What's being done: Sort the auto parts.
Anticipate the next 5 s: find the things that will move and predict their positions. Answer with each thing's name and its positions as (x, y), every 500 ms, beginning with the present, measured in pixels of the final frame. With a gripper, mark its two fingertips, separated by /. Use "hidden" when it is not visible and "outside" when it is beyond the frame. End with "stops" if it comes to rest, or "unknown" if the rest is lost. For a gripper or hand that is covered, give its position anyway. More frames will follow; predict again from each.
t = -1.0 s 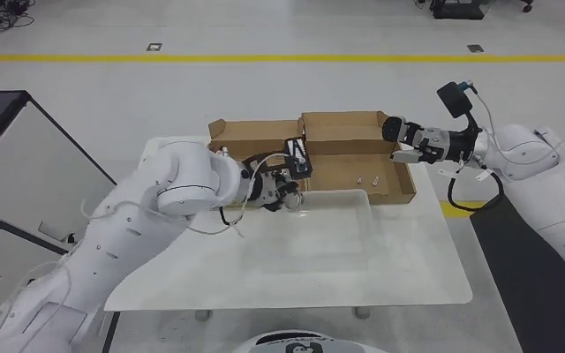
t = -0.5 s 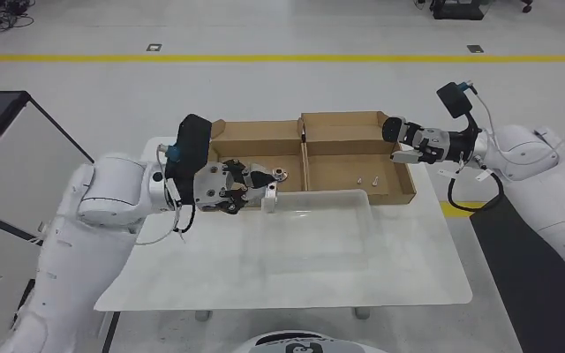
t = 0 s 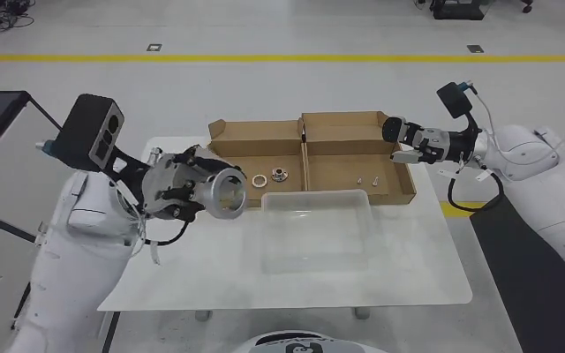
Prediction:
silver metal ring: (226, 193) (190, 187) (114, 190) (115, 194) (156, 198) (85, 194) (165, 201) (133, 196) (176, 189) (231, 174) (273, 157)
robot's left gripper: (238, 171)/(237, 173) (204, 161)/(204, 163) (136, 164)/(135, 166) (128, 162)/(127, 164) (186, 175)/(186, 177) (103, 163)/(102, 165) (178, 176)/(177, 178) (148, 170)/(147, 172) (167, 161)/(166, 162) (265, 158)/(264, 159) (286, 144)/(286, 144)

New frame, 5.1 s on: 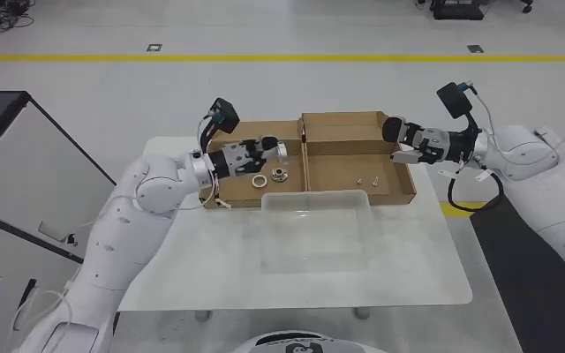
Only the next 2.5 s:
silver metal ring: (282, 154) (262, 159) (252, 165) (237, 176) (233, 181) (233, 183)
robot's left gripper: (280, 147)/(281, 147) (258, 155)/(258, 155) (247, 162)/(248, 162) (234, 171)/(234, 172) (228, 176)/(231, 180) (220, 151)/(246, 181)

